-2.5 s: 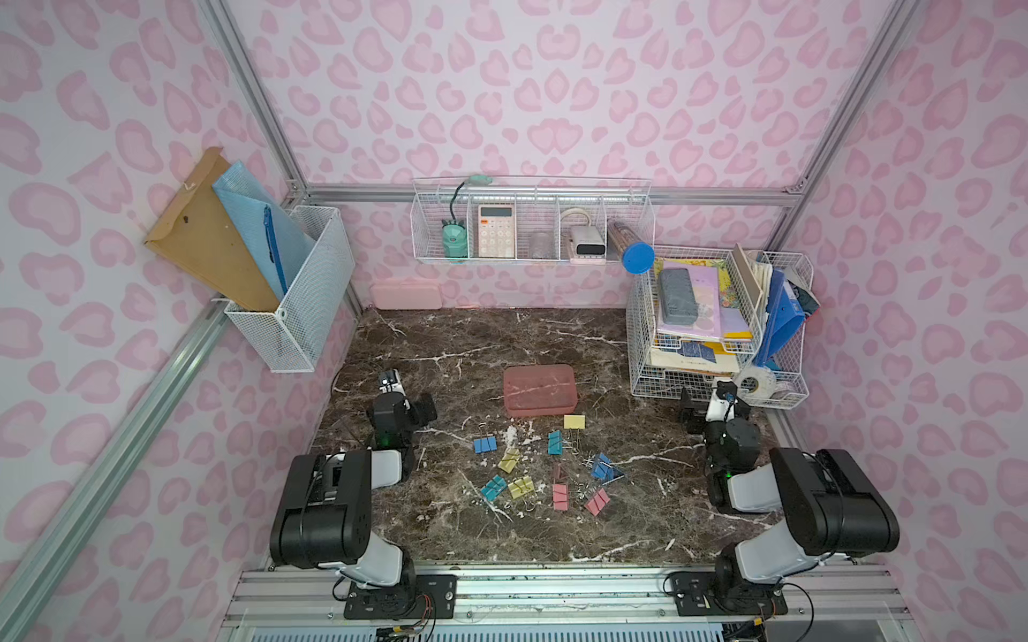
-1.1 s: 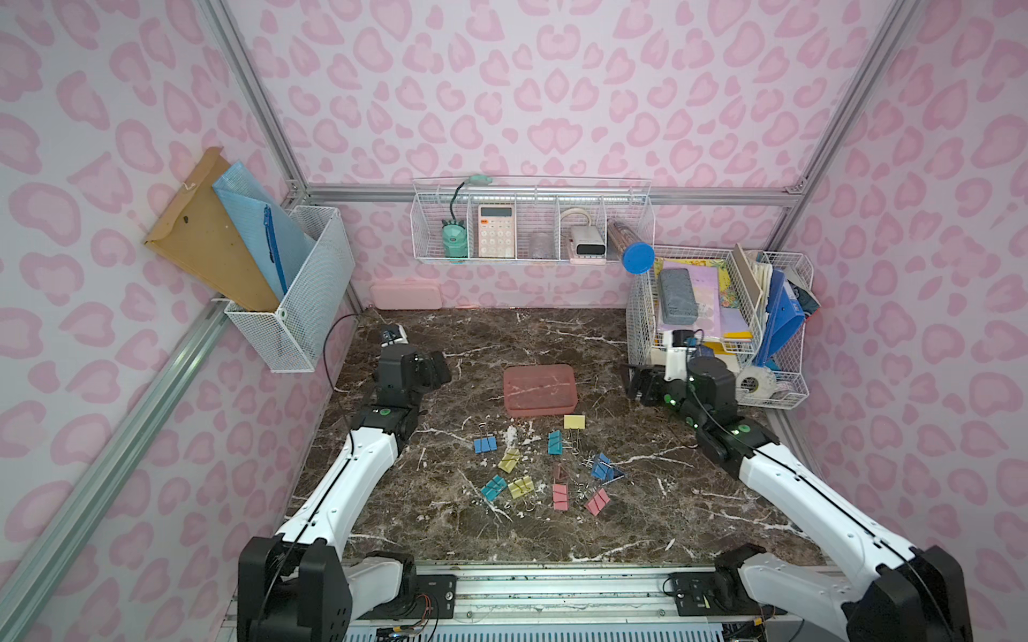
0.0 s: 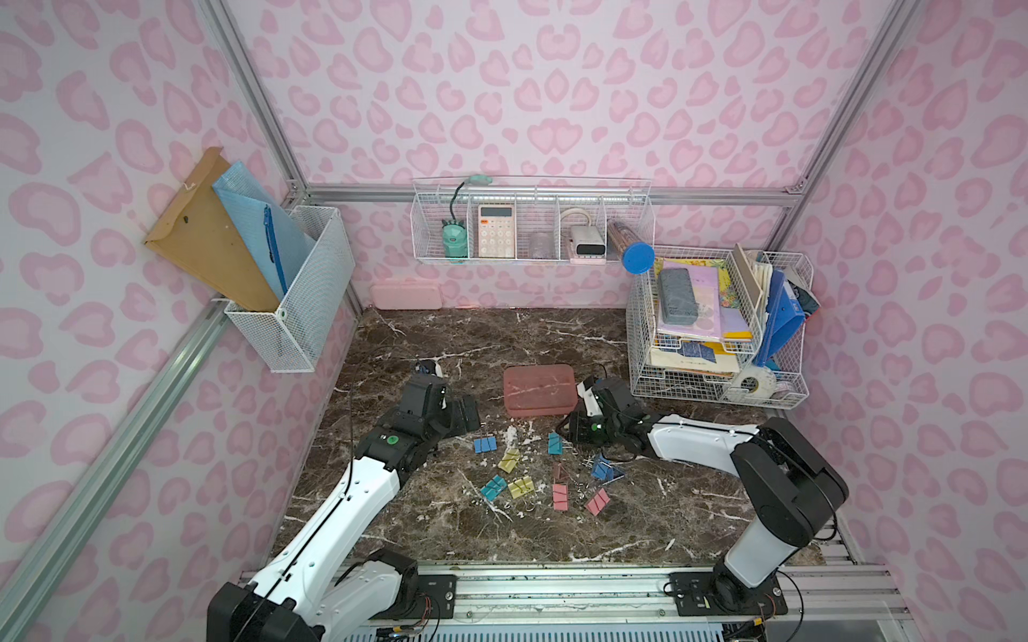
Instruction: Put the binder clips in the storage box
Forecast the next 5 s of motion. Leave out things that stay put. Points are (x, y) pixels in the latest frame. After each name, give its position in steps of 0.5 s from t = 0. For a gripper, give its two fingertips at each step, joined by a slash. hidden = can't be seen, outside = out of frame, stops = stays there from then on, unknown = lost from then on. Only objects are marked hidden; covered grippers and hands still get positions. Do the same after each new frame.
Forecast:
teal binder clip: (554, 441) (553, 445) (551, 448) (535, 441) (537, 392) (523, 389) (512, 396) stops
robot's left gripper: (435, 414)/(476, 405) (436, 414)/(476, 406) (435, 414)/(476, 405) (435, 414)/(476, 405) (438, 415)/(479, 407) (449, 414)/(489, 414) (451, 419)/(491, 420) (465, 421)/(488, 424) (472, 425)/(491, 424) (480, 426)/(491, 425) (491, 425)/(492, 425)
robot's right gripper: (556, 430)/(569, 432) (556, 433)/(562, 434) (558, 438)/(560, 438) (542, 432)/(544, 432) (542, 385)/(543, 385) (527, 381)/(529, 381) (513, 384)/(523, 385) (541, 362)/(561, 361) (555, 383)/(576, 380) stops

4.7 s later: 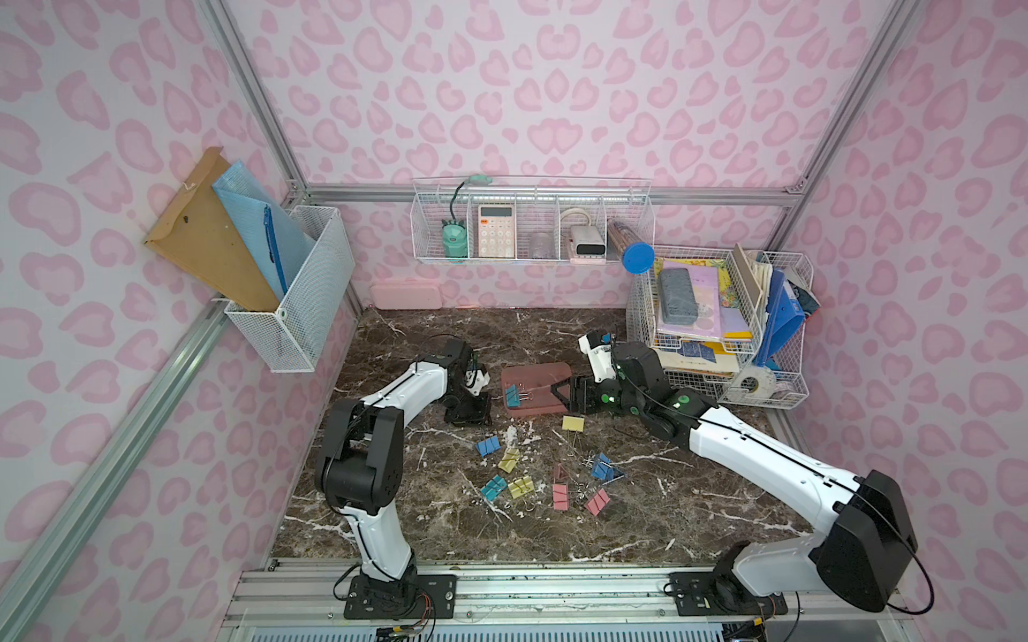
blue binder clip: (487, 445) (494, 432) (518, 398) (537, 386) (528, 403) (530, 408) (536, 407) stops
robot's left gripper: (485, 426)/(492, 426) (489, 422)/(491, 422) (516, 368)/(518, 368) (547, 363)/(548, 363) (533, 387)/(535, 387) (532, 391)/(534, 391) (526, 389)/(539, 389) (503, 374)/(539, 373) (494, 402)/(531, 399) stops
robot's right gripper: (551, 389)/(572, 385) (553, 387)/(576, 384) (571, 386)/(600, 387) (572, 384)/(603, 386) (572, 389)/(602, 391) (571, 389)/(600, 391) (561, 394)/(592, 395) (542, 456)/(577, 457) (567, 440)/(594, 442) (579, 448)/(593, 446) (585, 452)/(592, 452)

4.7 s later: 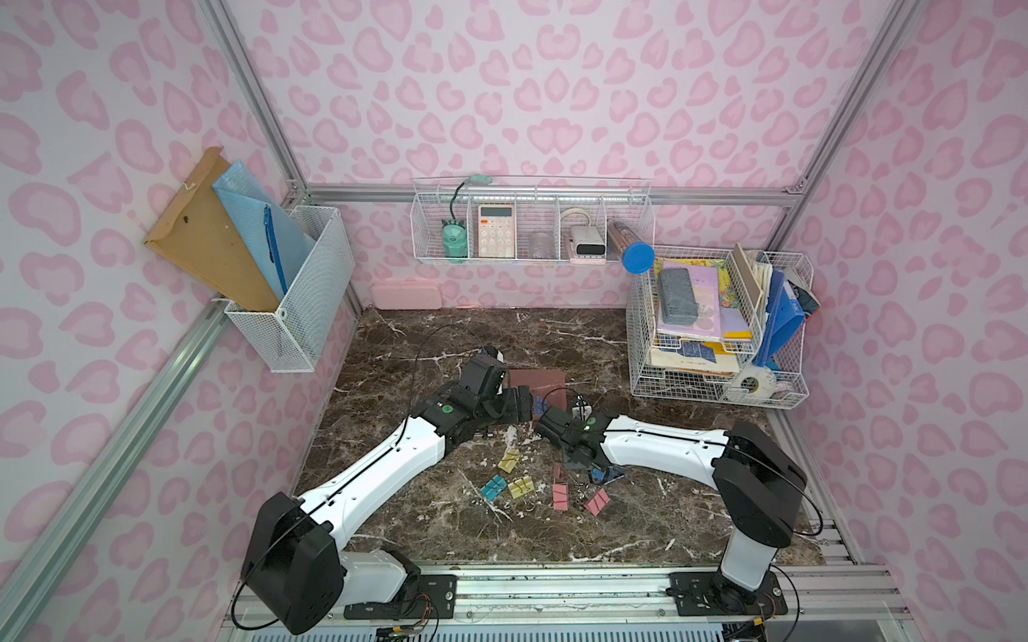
blue binder clip: hidden hidden hidden (553, 380) (546, 384) (542, 389) (540, 398) (540, 398) hidden hidden hidden
blue binder clip: (601, 472) (610, 475) (616, 484) stops
robot's left gripper: (495, 403)/(532, 400) (495, 403)/(532, 399) (488, 401)/(527, 398) (471, 404)/(509, 397) (477, 404)/(515, 398) (477, 406)/(515, 401) (480, 417)/(520, 416) (497, 449)/(517, 451) (508, 451)/(524, 456) (515, 454)/(520, 456) (515, 436)/(517, 436)
robot's right gripper: (581, 452)/(593, 451) (587, 450)/(590, 450) (582, 424)/(584, 424) (571, 375)/(572, 375) (552, 374)/(553, 374) (546, 385)/(553, 387) (547, 369)/(569, 376) (559, 366)/(590, 370) (552, 401)/(585, 399) (559, 406)/(594, 405) (574, 398)/(608, 401)

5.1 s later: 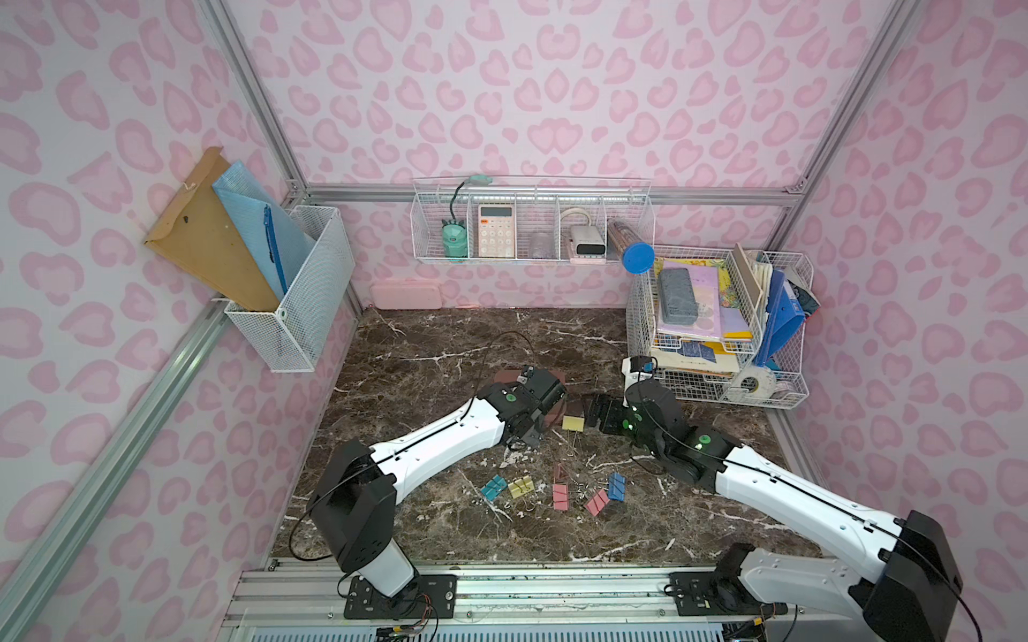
robot's left gripper: (514, 424)/(516, 424) (504, 378)/(506, 378) (523, 368)/(524, 368) (524, 379)/(526, 379) (523, 373)/(534, 375) (528, 376)/(539, 378) (496, 495)/(507, 499) (488, 486)/(504, 494) (495, 488)/(499, 490) (498, 441)/(500, 442) (505, 378)/(507, 378)

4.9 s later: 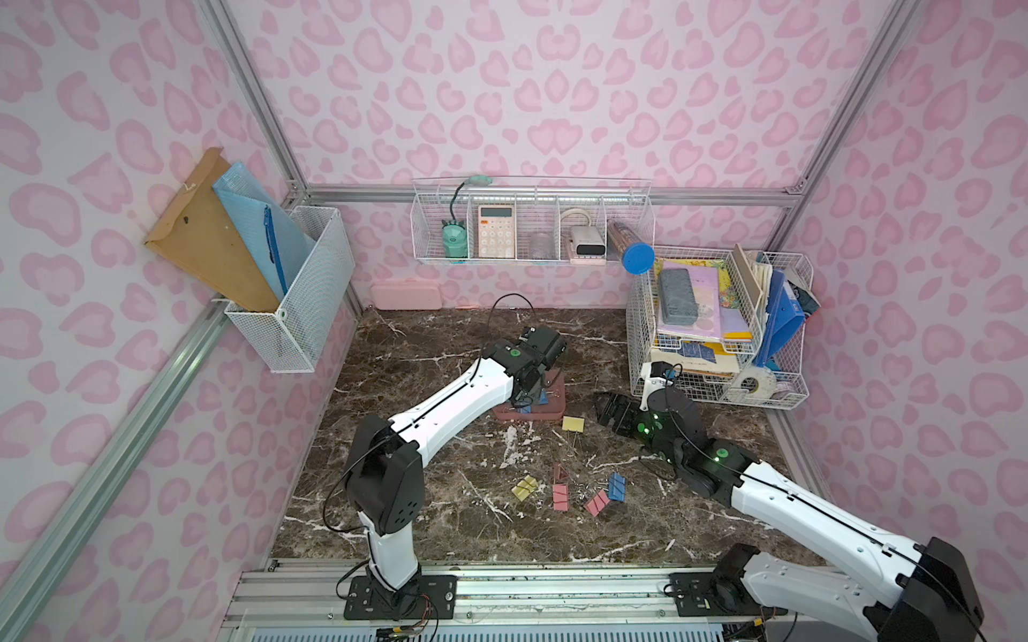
robot's left gripper: (511, 385)/(513, 385) (507, 388)/(508, 388) (502, 401)/(504, 402) (507, 375)/(519, 376) (530, 461)/(539, 464) (531, 491)/(545, 497) (525, 492)/(534, 497) (527, 486)/(538, 493) (531, 482)/(535, 484) (532, 457)/(534, 458) (504, 396)/(506, 397)

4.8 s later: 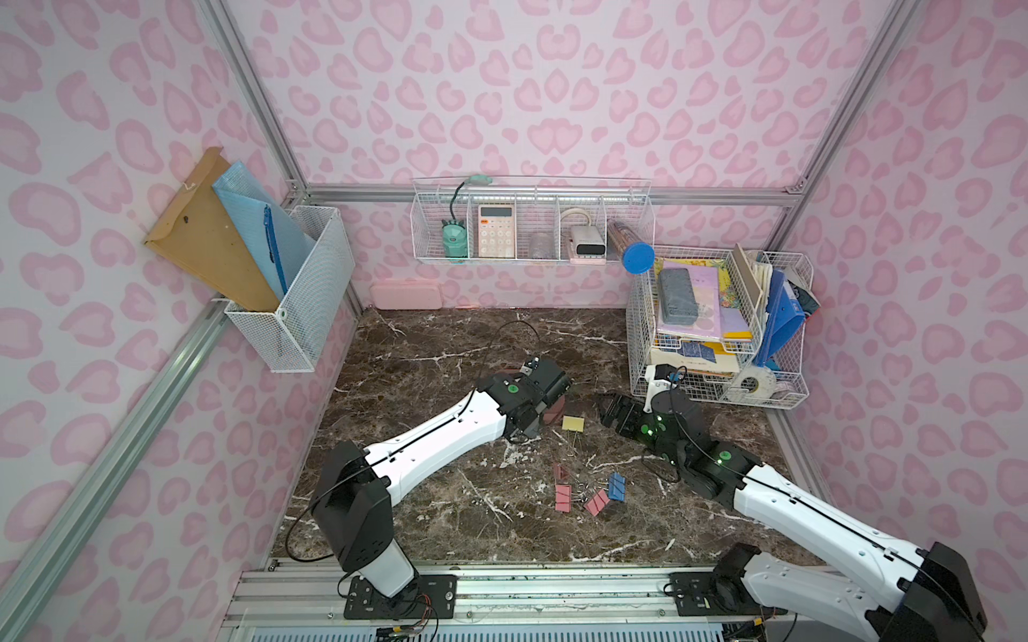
robot's left gripper: (511, 413)/(512, 414) (503, 380)/(505, 381) (503, 377)/(504, 377) (498, 377)/(507, 380) (515, 366)/(523, 367) (574, 465)/(579, 466) (572, 490)/(581, 495) (577, 499)/(591, 507) (568, 501)/(578, 507) (566, 499)/(568, 500) (558, 474)/(560, 475)
robot's right gripper: (597, 397)/(628, 408) (598, 396)/(629, 407) (601, 394)/(632, 406) (602, 393)/(632, 405) (601, 393)/(631, 405) (609, 393)/(639, 407) (655, 389)/(683, 409) (653, 396)/(679, 416) stops

